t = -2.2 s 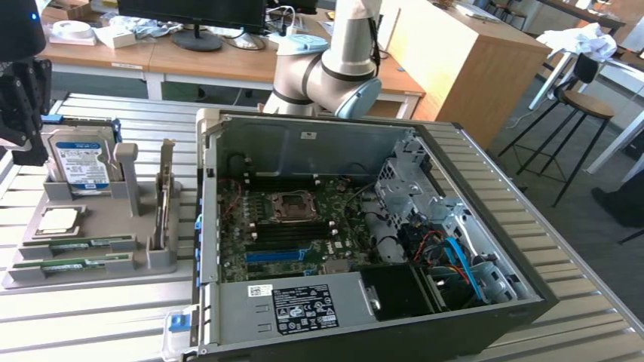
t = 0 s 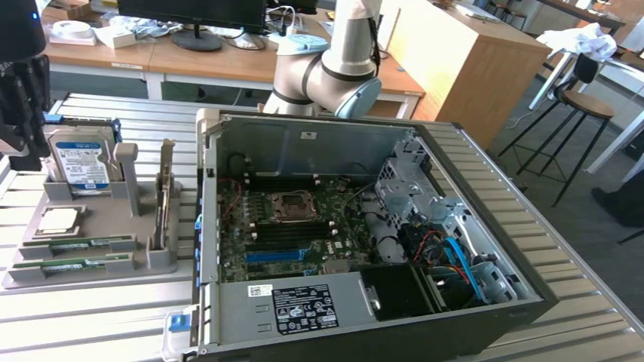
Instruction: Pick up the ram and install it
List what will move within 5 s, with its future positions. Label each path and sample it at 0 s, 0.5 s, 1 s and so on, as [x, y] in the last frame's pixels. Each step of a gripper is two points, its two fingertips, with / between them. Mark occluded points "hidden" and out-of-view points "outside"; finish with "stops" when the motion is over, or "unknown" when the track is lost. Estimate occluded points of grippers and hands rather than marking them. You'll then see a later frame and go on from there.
gripper: [36, 159]/[31, 167] [37, 157]/[30, 169] [39, 162]/[32, 174] [41, 167]/[34, 180] [43, 172]/[36, 184] [45, 175]/[38, 187] [47, 180]/[41, 192] [49, 185]/[43, 197] [51, 190]/[45, 202] [54, 195]/[48, 207] [56, 200]/[50, 212]

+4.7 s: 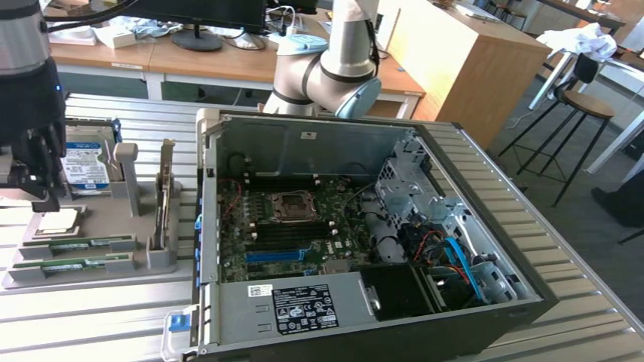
gripper: [54, 197]/[49, 209] [56, 202]/[51, 214] [59, 207]/[53, 219] [61, 212]/[55, 224] [62, 215]/[57, 228] [63, 219]/[59, 231] [65, 222]/[60, 235] [66, 226]/[62, 238] stops

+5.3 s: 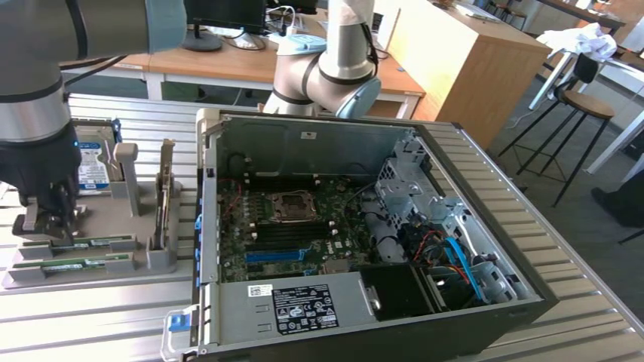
gripper: [69, 231]/[65, 244] [70, 234]/[66, 247] [71, 237]/[67, 250] [73, 240]/[69, 252] [74, 243]/[70, 255] [74, 247]/[70, 260] [76, 250]/[72, 262] [77, 253]/[73, 265] [77, 253]/[73, 265] [80, 253]/[76, 265] [84, 253]/[81, 265]

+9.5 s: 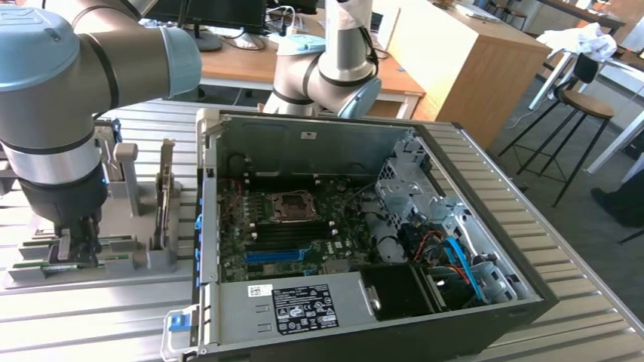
gripper: [92, 253]/[89, 265] [92, 254]/[89, 266] [92, 254]/[89, 266] [91, 256]/[90, 263] [91, 256]/[90, 263] [91, 259]/[90, 260] [91, 259]/[90, 260] [90, 259]/[90, 260] [90, 257]/[90, 258] [89, 254]/[89, 255] [87, 251]/[87, 252]

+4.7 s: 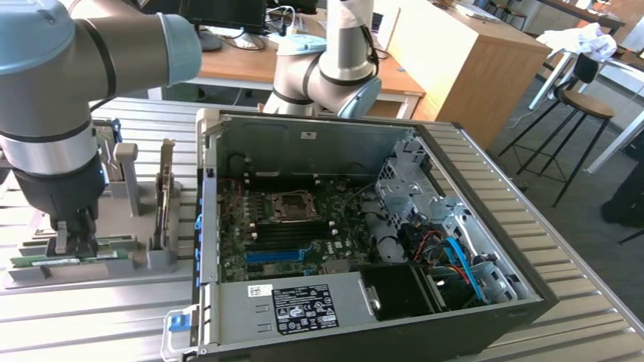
green RAM stick: [69, 258] [67, 254] [65, 249] [63, 244] [60, 238] [57, 231] [54, 223] [52, 215] [49, 207] [47, 199] [45, 191]
gripper: [88, 253]/[88, 254] [87, 249]/[86, 250] [85, 243]/[84, 244] [83, 238]/[82, 239] [80, 232]/[80, 233] [78, 224]/[78, 225] [75, 217]/[75, 218] [73, 209]/[72, 210] [70, 201]/[69, 202] [67, 193]/[67, 194] [64, 185]/[64, 185]

